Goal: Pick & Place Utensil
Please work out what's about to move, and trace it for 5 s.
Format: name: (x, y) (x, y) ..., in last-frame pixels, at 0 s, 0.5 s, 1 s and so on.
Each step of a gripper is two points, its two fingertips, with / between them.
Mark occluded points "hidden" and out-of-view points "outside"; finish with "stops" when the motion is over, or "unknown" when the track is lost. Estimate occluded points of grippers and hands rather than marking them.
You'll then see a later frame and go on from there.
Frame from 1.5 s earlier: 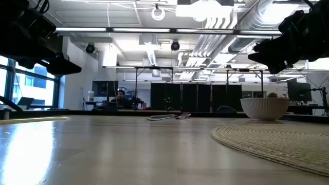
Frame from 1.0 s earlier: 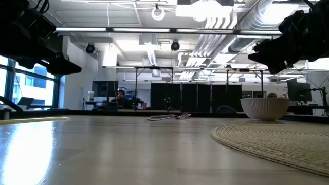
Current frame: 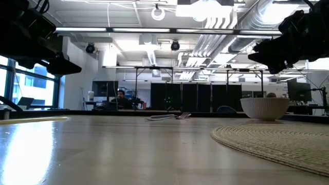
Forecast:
white ribbed bowl: (265, 108) (265, 108) (265, 108) (265, 108) (265, 108) (265, 108) (265, 108) (265, 108) (265, 108) (270, 100) (279, 87)
robot's right gripper: (253, 51)/(248, 58) (253, 51)/(248, 58) (248, 48)/(246, 53) (250, 38)/(246, 48) (240, 49)/(241, 56) (241, 67)/(247, 68) (248, 88)/(257, 87) (252, 101)/(261, 99) (252, 105)/(257, 104) (254, 104)/(255, 104) (261, 92)/(261, 92)

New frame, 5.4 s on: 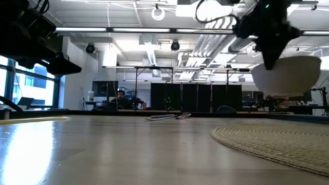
white ribbed bowl: (286, 77) (328, 75) (328, 76) (328, 92) (328, 102) stops
robot's right gripper: (271, 70)/(272, 70) outside outside outside outside outside (314, 37)/(313, 42) (232, 58)/(235, 60) (229, 85)/(232, 85) (230, 108)/(234, 106) (233, 102)/(237, 101)

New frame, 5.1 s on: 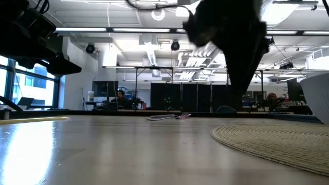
white ribbed bowl: (328, 102) (328, 102) (328, 102) (328, 102) (322, 102) (284, 103) (245, 104) (218, 105) (207, 105) stops
round woven placemat: (328, 146) (328, 146) (328, 146) (328, 146) (316, 143) (287, 139) (253, 134) (226, 131) (216, 129) stops
robot's right gripper: (239, 92)/(242, 93) (237, 115)/(240, 113) (232, 119)/(235, 118) (241, 142)/(245, 140) (207, 136)/(212, 134) (187, 131)/(190, 129) (163, 130)/(167, 128) (140, 129)/(143, 128) (122, 91)/(126, 92) (164, 58)/(167, 59) (230, 51)/(230, 50)

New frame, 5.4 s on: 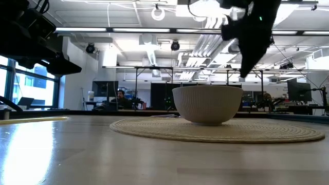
white ribbed bowl: (207, 105) (207, 105) (206, 105) (191, 105) (172, 104) (178, 105) (184, 105) (188, 105) stops
round woven placemat: (216, 129) (215, 129) (214, 129) (195, 129) (172, 129) (180, 129) (188, 129) (193, 129) stops
robot's right gripper: (242, 78)/(243, 78) (276, 121)/(272, 121) (264, 123)/(261, 122) (244, 125)/(242, 123) (229, 129)/(228, 127) (238, 128)/(237, 126) (235, 100)/(234, 99) (200, 73)/(202, 74) (174, 97)/(175, 96) (178, 114)/(177, 112) (181, 120)/(180, 118)

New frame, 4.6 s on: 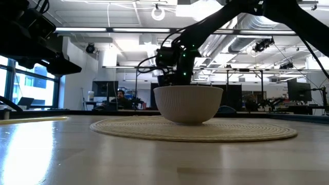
metal fork: hidden hidden hidden (202, 117) (202, 117) (210, 118) (237, 118) (235, 118) (233, 118) (231, 118) (228, 114)
robot's right gripper: (177, 114)/(175, 112) (182, 120)/(181, 118) (202, 119)/(200, 116) (218, 115)/(216, 114) (205, 121)/(204, 120) (215, 121)/(215, 121) (231, 119)/(230, 118) (227, 120)/(227, 119) (224, 120)/(224, 120) (219, 120)/(219, 120) (222, 127)/(222, 127)

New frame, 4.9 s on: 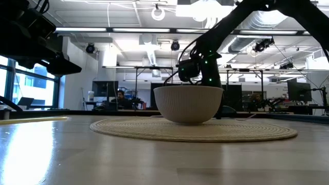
metal fork: (231, 118) (215, 95) (200, 72) (182, 58) (175, 78) (174, 87) (173, 92) (172, 94) stops
robot's right gripper: (222, 127)/(222, 127) (212, 99)/(212, 99) (201, 68)/(201, 68) (174, 51)/(175, 51) (167, 76)/(167, 76) (168, 84)/(168, 84) (164, 90)/(164, 91) (163, 90)/(164, 91) (167, 81)/(168, 83) (161, 55)/(162, 57) (166, 74)/(169, 75)

